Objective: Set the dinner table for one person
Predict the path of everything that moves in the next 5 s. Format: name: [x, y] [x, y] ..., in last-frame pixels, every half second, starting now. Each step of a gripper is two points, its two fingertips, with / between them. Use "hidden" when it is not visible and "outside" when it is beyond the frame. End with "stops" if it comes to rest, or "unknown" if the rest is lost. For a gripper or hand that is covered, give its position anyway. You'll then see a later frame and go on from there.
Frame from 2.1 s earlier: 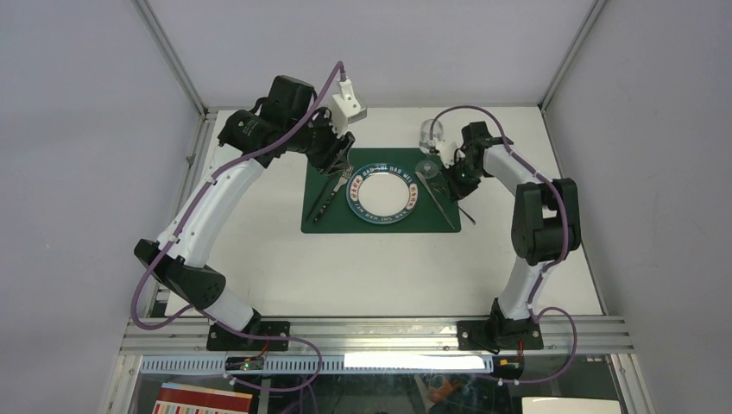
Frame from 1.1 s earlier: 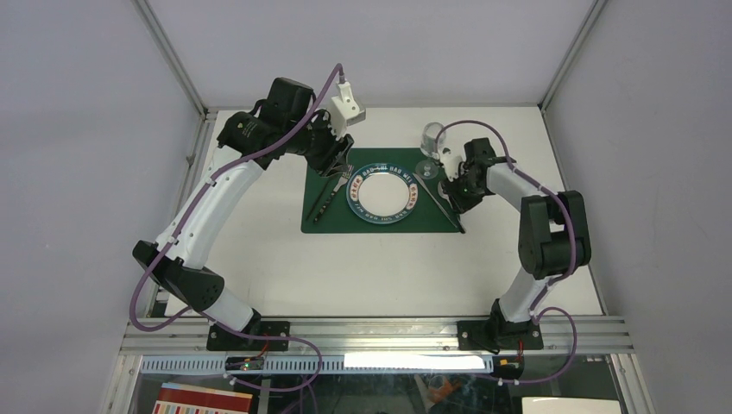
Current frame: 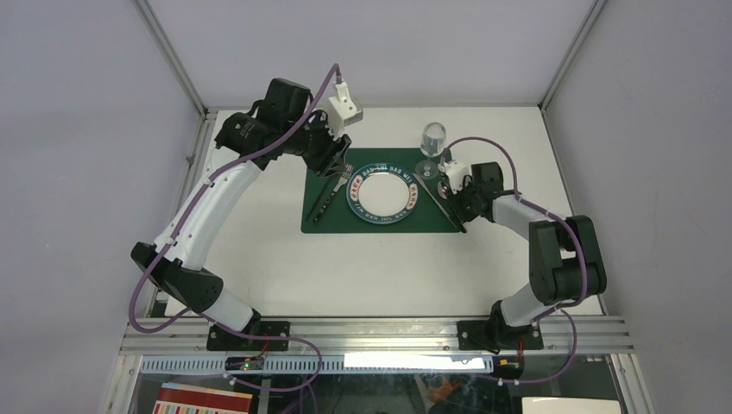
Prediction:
robot's right gripper: [453, 215]/[458, 211] [450, 211]/[456, 207] [445, 206]/[451, 202] [443, 201]/[448, 198] [441, 204]/[447, 200] [442, 202]/[448, 199] [447, 201]/[453, 198] [446, 197]/[452, 194] [448, 197]/[450, 197] [450, 191]/[450, 191] [445, 198]/[452, 195]

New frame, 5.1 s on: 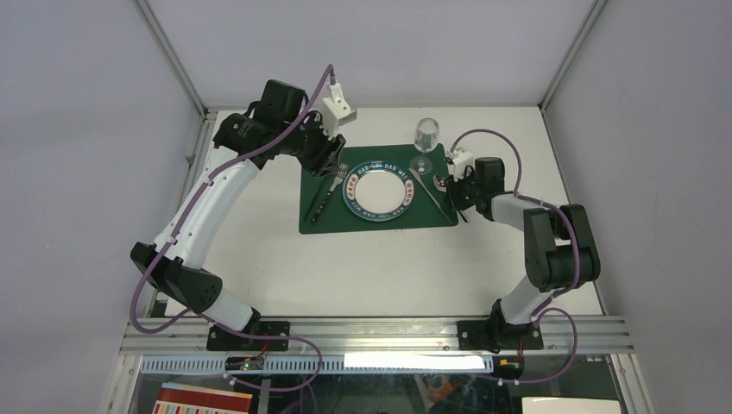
robot's right gripper: [445, 199]/[451, 196] [444, 196]/[450, 193] [446, 192]/[446, 192] [445, 190]/[445, 190] [441, 187]/[444, 185] [443, 190]/[447, 188] [448, 193]/[452, 191] [461, 195]/[466, 193] [468, 201]/[473, 199] [466, 207]/[475, 203] [468, 207]/[472, 205]

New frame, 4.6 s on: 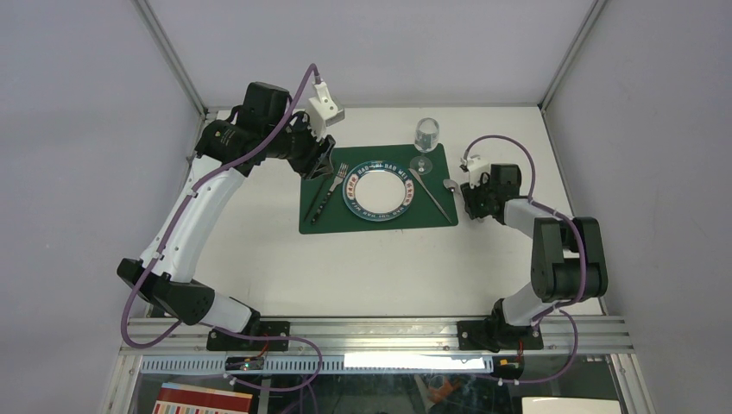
silver spoon: [463, 200] [463, 201] [461, 201] [446, 190] [434, 190] [436, 186] [437, 192] [437, 188] [438, 189] [440, 193] [441, 196]
robot's right gripper: [466, 208]/[474, 205] [470, 207]/[470, 207] [469, 208]/[469, 208] [452, 197]/[452, 197] [434, 202]/[434, 202] [444, 195]/[444, 195] [445, 200]/[445, 200] [447, 199]/[447, 199] [447, 195]/[449, 197] [449, 194]/[453, 196] [449, 200]/[453, 201]

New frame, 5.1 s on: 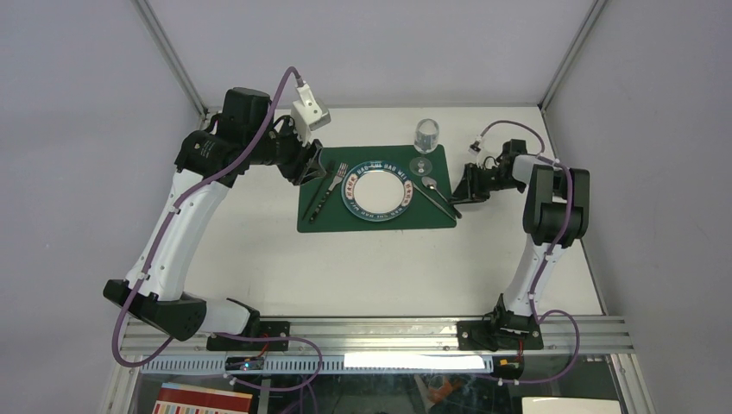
robot's right gripper: [448, 201]/[452, 202] [445, 204]/[451, 203] [456, 192]/[462, 191] [460, 203]/[467, 200] [458, 218]/[465, 215] [452, 204]/[459, 200] [443, 208]/[449, 205] [443, 203]/[449, 199] [447, 203]/[452, 200] [449, 207]/[454, 204] [450, 214]/[455, 210]

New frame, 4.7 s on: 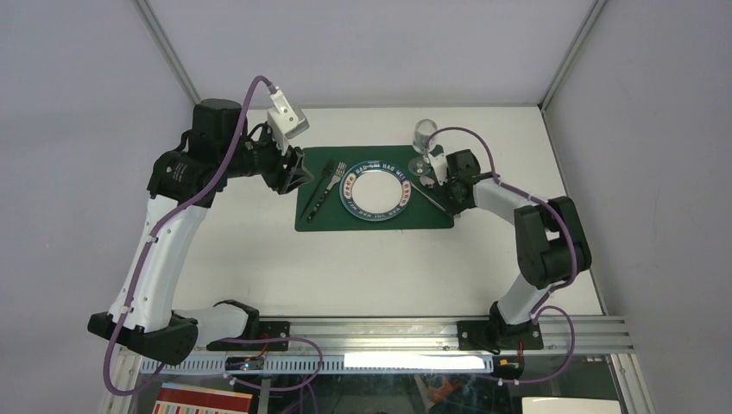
robot's right gripper: [449, 210]/[455, 207] [450, 218]/[455, 215] [451, 219]/[457, 214] [447, 211]/[452, 207] [446, 209]/[452, 205] [448, 200]/[452, 196] [447, 199]/[452, 196] [447, 199]/[453, 195] [445, 196]/[451, 192] [441, 186]/[448, 182] [441, 188]/[447, 184]

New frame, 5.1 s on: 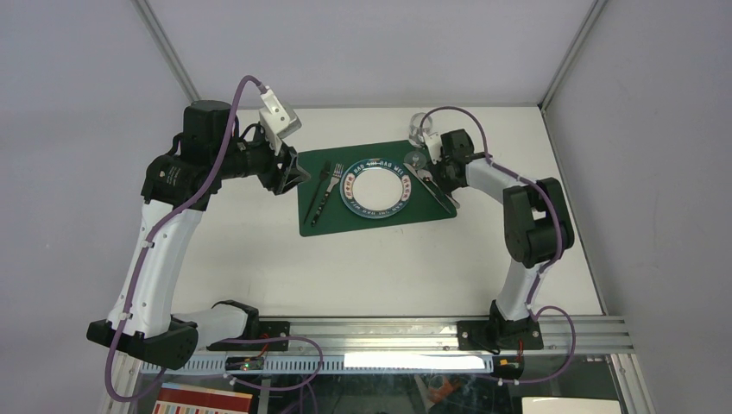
robot's left gripper: [298, 157]/[310, 174] [298, 157]/[310, 174] [298, 157]/[310, 174] [298, 159]/[309, 176] [297, 160]/[309, 176] [295, 159]/[307, 175] [296, 159]/[308, 176] [297, 161]/[309, 177] [297, 161]/[309, 177] [298, 166]/[299, 167] [307, 171]/[308, 171]
robot's right gripper: [441, 189]/[447, 185] [441, 192]/[447, 188] [442, 191]/[444, 190] [445, 191]/[445, 191] [449, 193]/[449, 193] [445, 189]/[445, 189] [443, 186]/[443, 186] [441, 187]/[441, 187] [439, 183]/[444, 185] [456, 172]/[458, 172] [461, 196]/[461, 196]

